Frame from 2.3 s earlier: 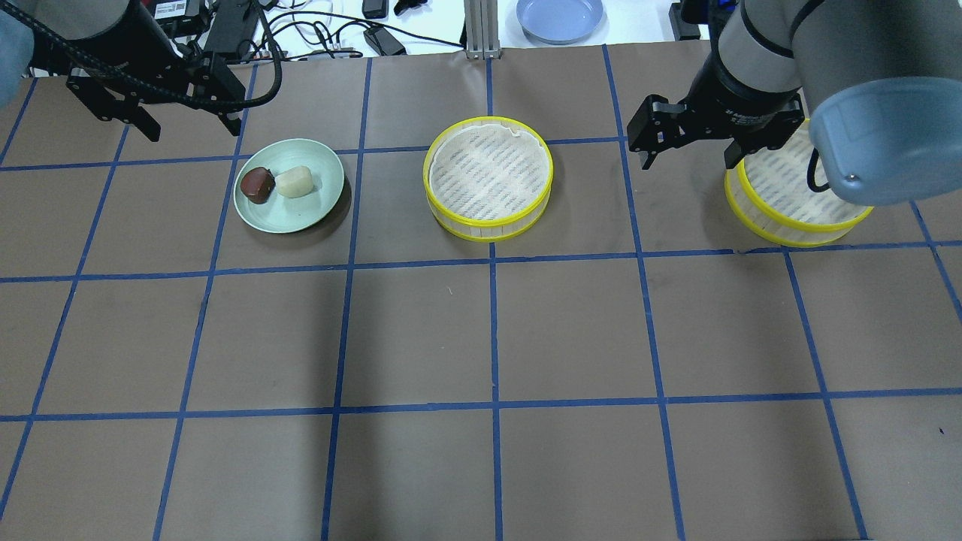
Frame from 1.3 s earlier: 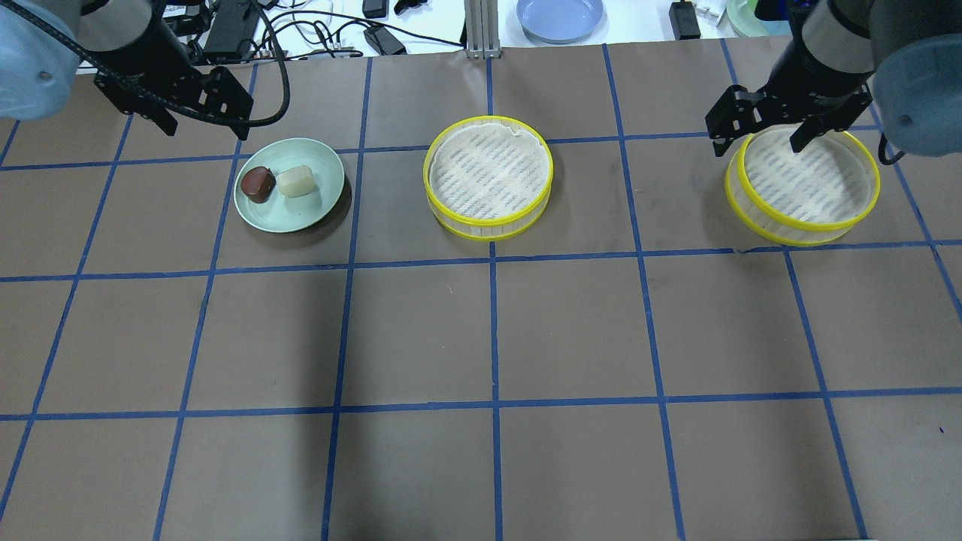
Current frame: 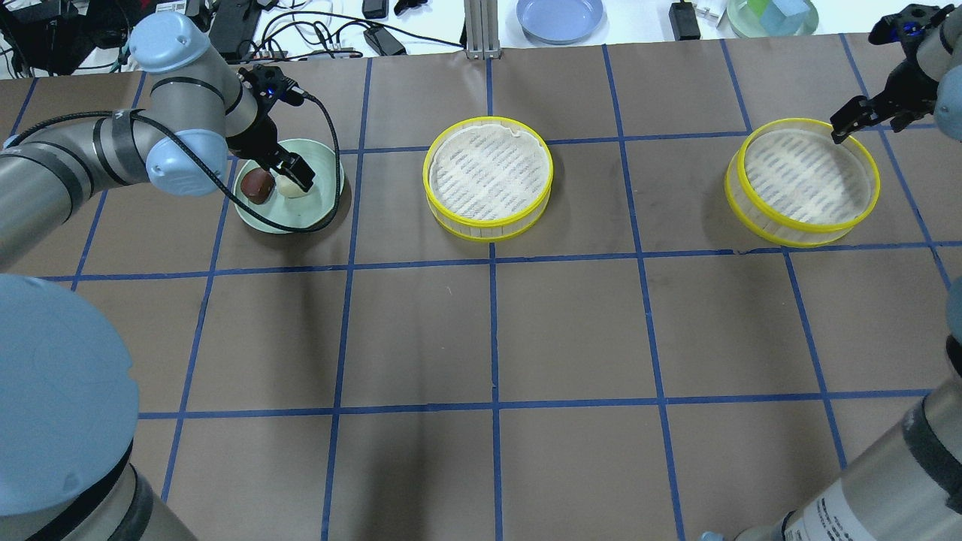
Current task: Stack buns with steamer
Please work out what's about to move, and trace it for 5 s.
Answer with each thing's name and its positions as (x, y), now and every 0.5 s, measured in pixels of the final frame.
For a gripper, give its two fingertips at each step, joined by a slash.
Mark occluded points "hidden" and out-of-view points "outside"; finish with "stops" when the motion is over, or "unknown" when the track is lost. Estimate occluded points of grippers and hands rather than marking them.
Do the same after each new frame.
white bun: (296, 182) (296, 170) (312, 148) (380, 128) (441, 143) (448, 167) (451, 176) (451, 176) hidden hidden hidden
yellow-rimmed steamer basket: (803, 182) (803, 182) (802, 184) (803, 188) (795, 180) (763, 156) (677, 135) (589, 132) (506, 140) (483, 146) (490, 151)
robot's left gripper: (280, 174)/(314, 194) (291, 176)/(310, 188) (304, 143)/(310, 144) (385, 125)/(389, 123) (446, 151)/(451, 148) (432, 169)/(468, 146) (349, 137)/(399, 124) (271, 135)/(322, 138) (227, 150)/(272, 166) (237, 169)/(275, 183) (254, 184)/(270, 188)
robot's right gripper: (849, 150)/(902, 139) (847, 166)/(888, 158) (849, 171)/(866, 168) (858, 174)/(863, 173) (863, 166)/(868, 165) (836, 141)/(841, 140) (747, 123)/(753, 123) (626, 136)/(631, 137) (558, 155)/(563, 156) (548, 161)/(553, 162) (553, 165)/(558, 166)

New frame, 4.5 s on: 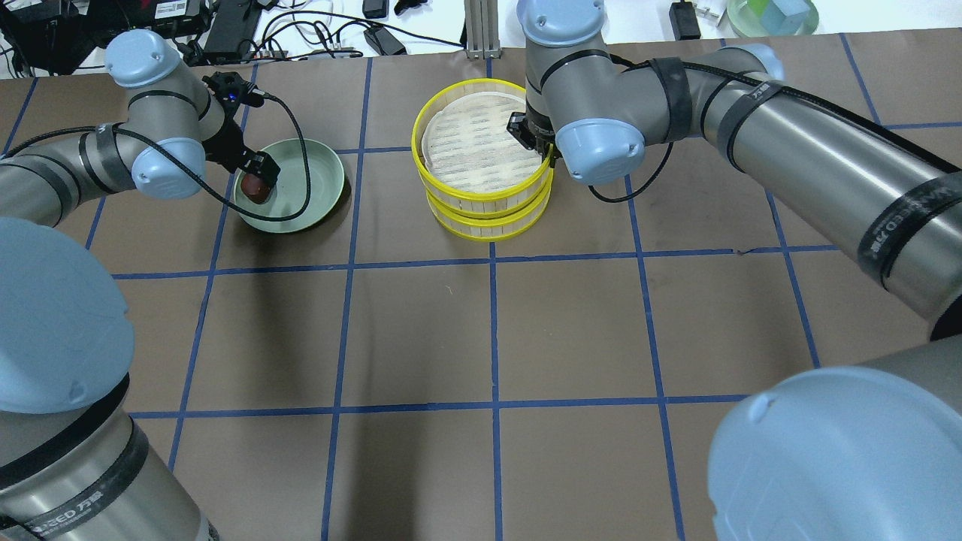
brown bun: (257, 185) (257, 182) (264, 162) (290, 131) (297, 105) (288, 88) (284, 82) (286, 82) (289, 84) stops
yellow-rimmed steamer basket: (489, 177) (489, 177) (489, 177) (489, 177) (483, 178) (470, 194) (461, 208) stops
yellow-rimmed steamer basket: (483, 146) (490, 151) (494, 153) (494, 153) (487, 153) (468, 170) (453, 184) (450, 188) (451, 190) (452, 192) (460, 192)
robot's left gripper: (237, 169)/(275, 183) (254, 184)/(270, 188) (260, 163)/(267, 164) (298, 120)/(303, 119) (305, 95)/(309, 93) (282, 83)/(287, 81) (278, 76)/(284, 74) (281, 76)/(286, 74) (283, 78)/(288, 76) stops
robot's right gripper: (548, 161)/(553, 162) (553, 165)/(558, 166) (547, 167)/(565, 172) (540, 169)/(560, 176) (518, 184)/(541, 192) (522, 198)/(533, 202) (519, 199)/(524, 200) (514, 197)/(519, 198) (519, 197)/(525, 199) (515, 199)/(540, 204) (525, 180)/(557, 186)

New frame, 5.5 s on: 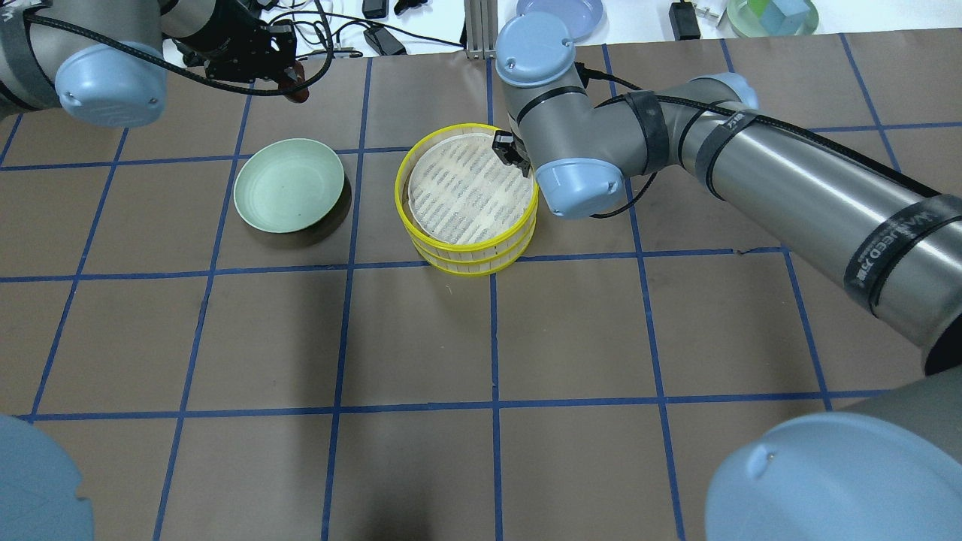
brown bun: (296, 87) (298, 85) (301, 83) (302, 81) (303, 82) (309, 83) (340, 88) (447, 129) (468, 155) (485, 178) (500, 187)
yellow-rimmed steamer basket: (471, 212) (477, 211) (493, 204) (505, 198) stops
yellow-rimmed steamer basket: (467, 192) (475, 190) (491, 181) (503, 177) stops
robot's left gripper: (290, 82)/(295, 80) (294, 80)/(298, 77) (296, 77)/(301, 74) (297, 75)/(302, 73) (297, 76)/(302, 74) (299, 77)/(304, 75) (337, 83)/(342, 80) (442, 127)/(447, 123) (486, 169)/(500, 154) (473, 173)/(514, 129) (462, 157)/(507, 116)
robot's right gripper: (529, 172)/(562, 178) (536, 159)/(574, 168) (543, 148)/(596, 157) (558, 135)/(613, 144) (559, 137)/(614, 144) (581, 118)/(640, 122) (644, 130)/(717, 126) (664, 147)/(744, 140) (665, 142)/(744, 131) stops

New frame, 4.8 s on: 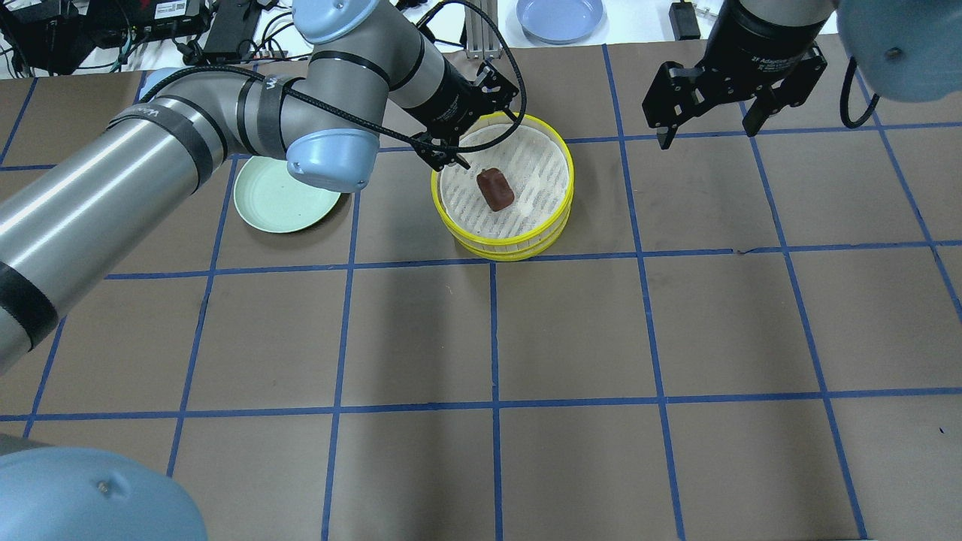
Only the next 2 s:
robot's left gripper: (470, 163)/(513, 121) (412, 141)/(460, 108) (276, 121)/(337, 106) (198, 140)/(270, 131) (175, 146)/(252, 137)

